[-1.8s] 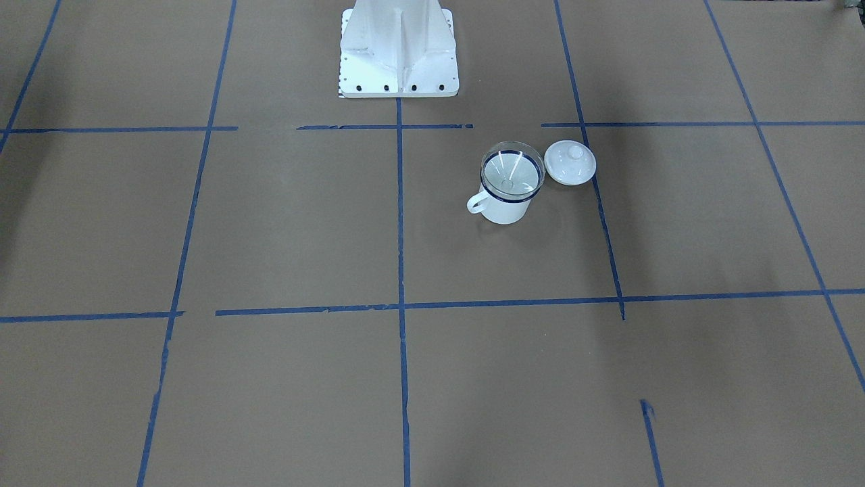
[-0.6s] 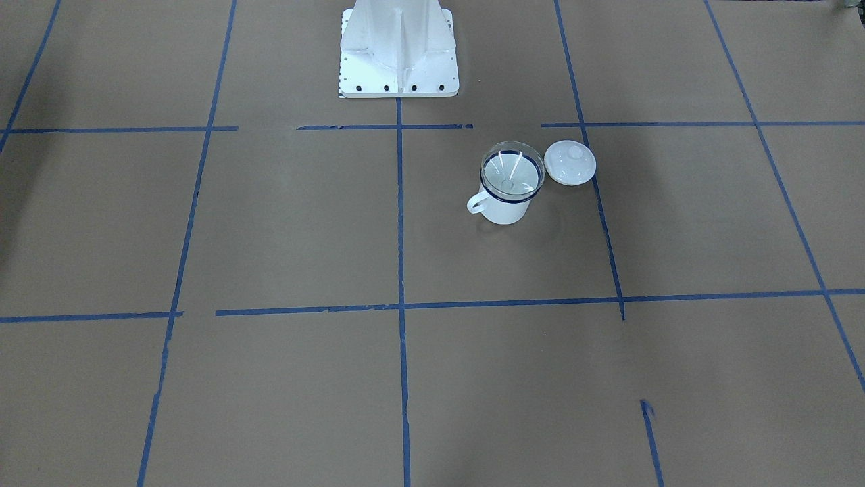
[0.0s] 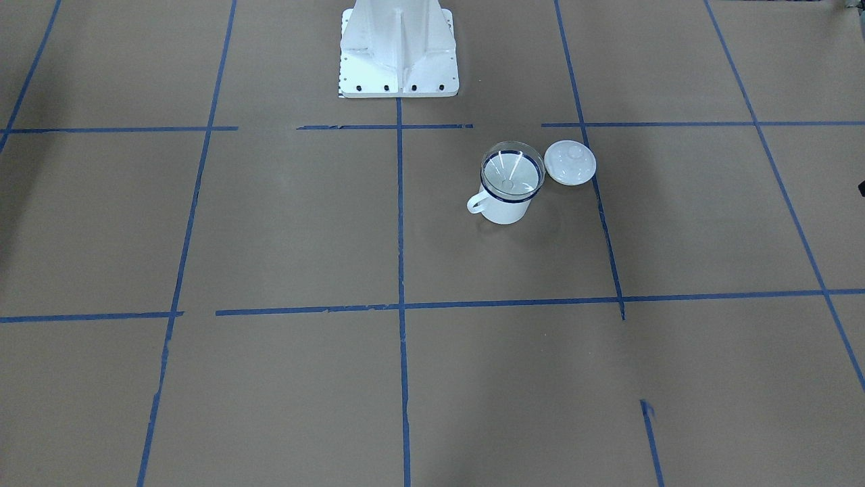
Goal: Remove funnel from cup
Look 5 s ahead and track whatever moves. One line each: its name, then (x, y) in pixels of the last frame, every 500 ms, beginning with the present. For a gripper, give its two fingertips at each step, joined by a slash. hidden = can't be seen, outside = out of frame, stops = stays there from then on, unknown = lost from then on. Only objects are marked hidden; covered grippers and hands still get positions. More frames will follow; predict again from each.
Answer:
clear plastic funnel: (512, 176) (512, 176) (512, 176) (512, 176) (512, 176) (512, 176) (515, 169) (522, 159) (538, 195) (568, 283) (596, 365)
robot's left gripper: outside/(862, 194) (741, 209)/(687, 201) (592, 186)/(542, 187) (530, 172)/(482, 175) (514, 180)/(469, 185) (506, 180)/(468, 183) (488, 178)/(486, 178) (493, 156)/(491, 156) (510, 200)/(508, 201) (570, 325)/(569, 326) (595, 372)/(595, 373)

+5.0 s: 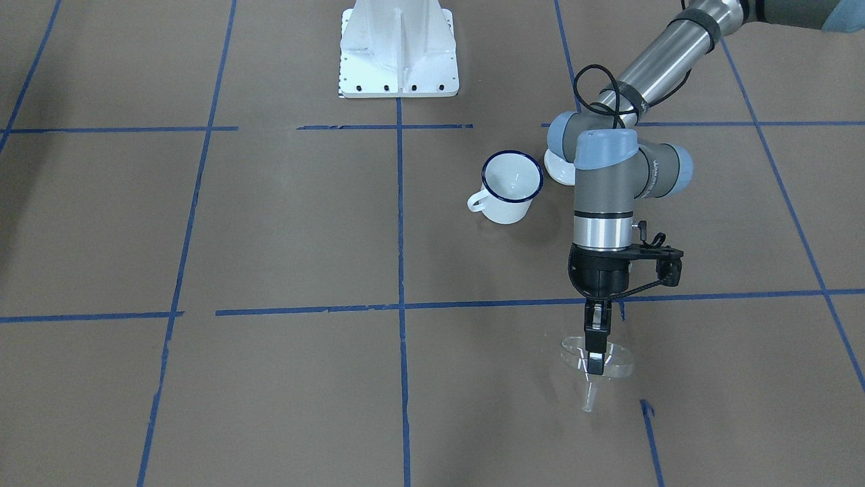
robot's left gripper: (595, 372)/(595, 373) (594, 374)/(594, 375) (594, 365)/(588, 376) (586, 316)/(555, 330) (614, 213)/(564, 218) (636, 164)/(589, 165) (608, 148)/(566, 147) (601, 149)/(562, 149) (590, 154)/(557, 154) (586, 156)/(556, 155) (581, 157)/(566, 157)

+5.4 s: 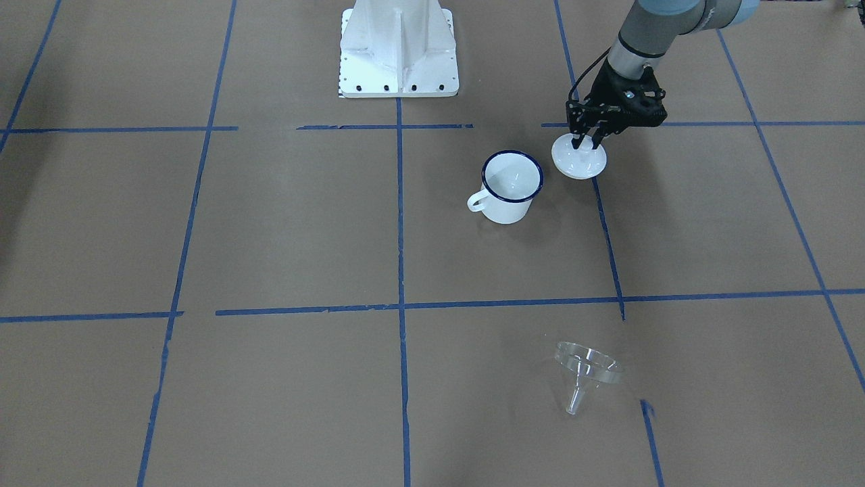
round white lid: (578, 156) (555, 153) (532, 152) (519, 175) (518, 175) (517, 174) (516, 173) stops
robot's left gripper: (590, 149)/(575, 149) (592, 118)/(574, 118) (543, 144)/(525, 145) (531, 167)/(513, 169) (530, 168)/(512, 170) (528, 164)/(510, 166) (528, 164)/(510, 166) (527, 164)/(509, 166) (522, 161)/(505, 162) (529, 160)/(498, 161) (577, 168)/(528, 168)

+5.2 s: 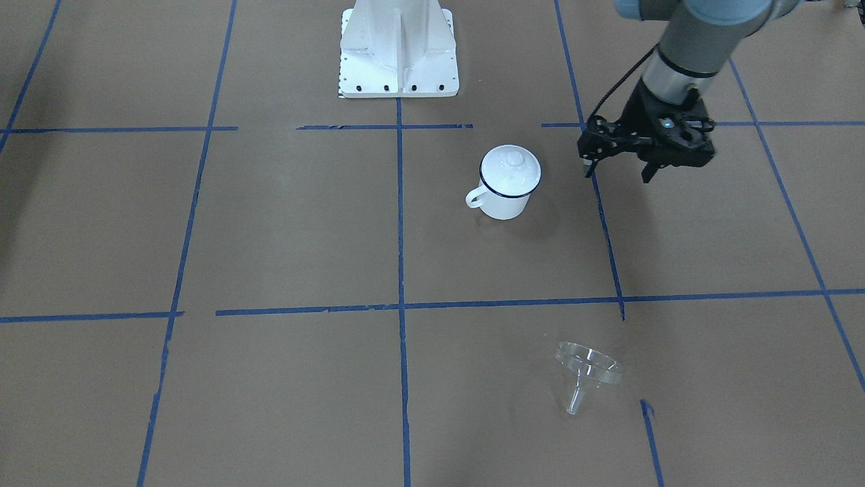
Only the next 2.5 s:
robot's left gripper: (639, 180)/(586, 175) (803, 174)/(747, 166) outside/(855, 152) outside stops

